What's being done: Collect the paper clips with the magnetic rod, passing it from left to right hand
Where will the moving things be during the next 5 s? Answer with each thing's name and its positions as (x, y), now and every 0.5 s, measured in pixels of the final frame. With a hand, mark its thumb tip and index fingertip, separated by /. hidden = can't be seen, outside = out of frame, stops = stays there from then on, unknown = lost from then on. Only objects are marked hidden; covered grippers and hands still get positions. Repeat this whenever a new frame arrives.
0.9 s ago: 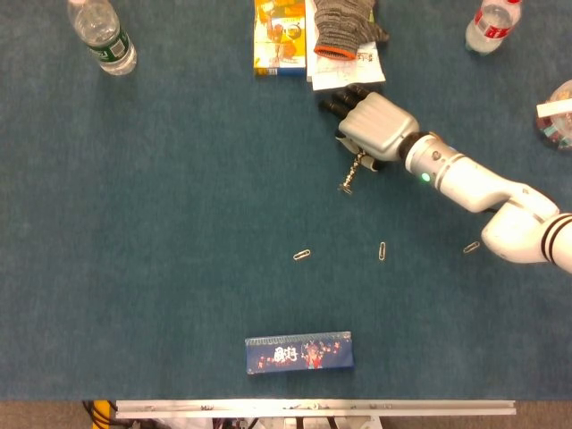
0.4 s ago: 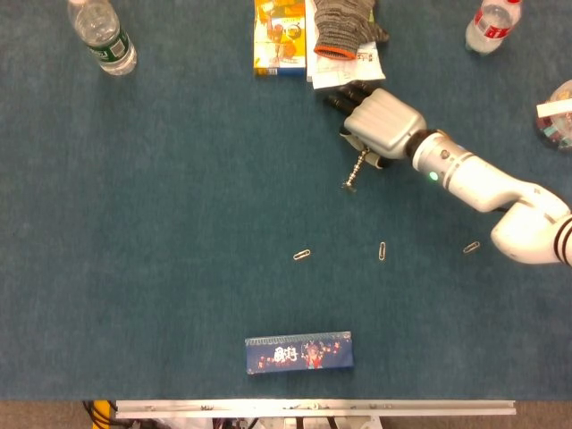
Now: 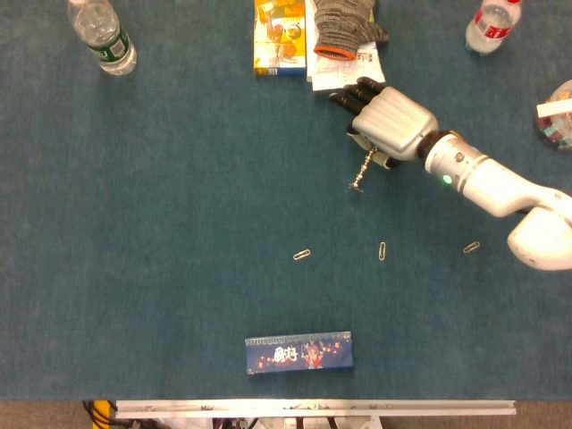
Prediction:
beaded silver magnetic rod: (365, 167) (380, 184) (408, 213) (405, 230) (401, 234) (424, 222) (479, 221) (512, 234) (504, 236) (495, 230) (491, 225)
silver paper clip: (356, 188) (371, 206) (399, 236) (397, 253) (393, 256) (415, 245) (466, 243) (496, 255) (488, 256) (480, 250) (476, 245)
silver paper clip: (382, 251) (382, 251) (382, 251) (384, 252) (391, 250) (412, 238) (465, 236) (495, 249) (487, 250) (478, 244) (473, 240)
silver five-fingered robot hand: (373, 155)/(368, 147) (389, 172)/(384, 164) (417, 200)/(412, 194) (413, 218)/(408, 212) (410, 222)/(404, 216) (433, 211)/(428, 205) (491, 212)/(487, 204) (525, 226)/(521, 218) (517, 228)/(513, 220) (507, 223)/(503, 215) (503, 218)/(499, 210)

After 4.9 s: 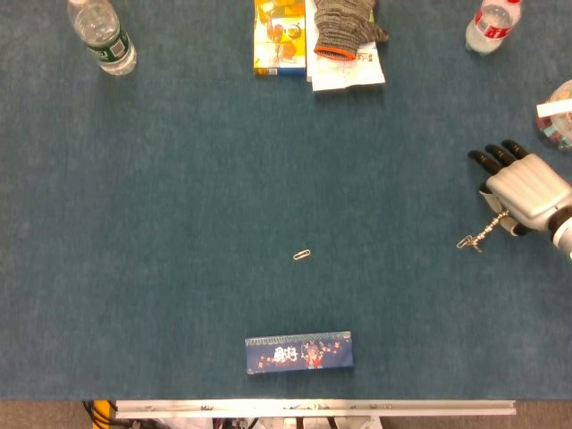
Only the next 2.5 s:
beaded silver magnetic rod: (491, 226) (492, 221) (492, 189) (488, 173) stops
silver paper clip: (476, 247) (476, 240) (474, 209) (472, 191) stops
silver paper clip: (473, 241) (474, 235) (472, 204) (476, 190) stops
silver paper clip: (465, 241) (466, 237) (466, 206) (480, 192) stops
silver five-fingered robot hand: (502, 219)/(499, 211) (504, 214)/(500, 206) (505, 183)/(501, 174) (524, 184)/(500, 133) outside outside

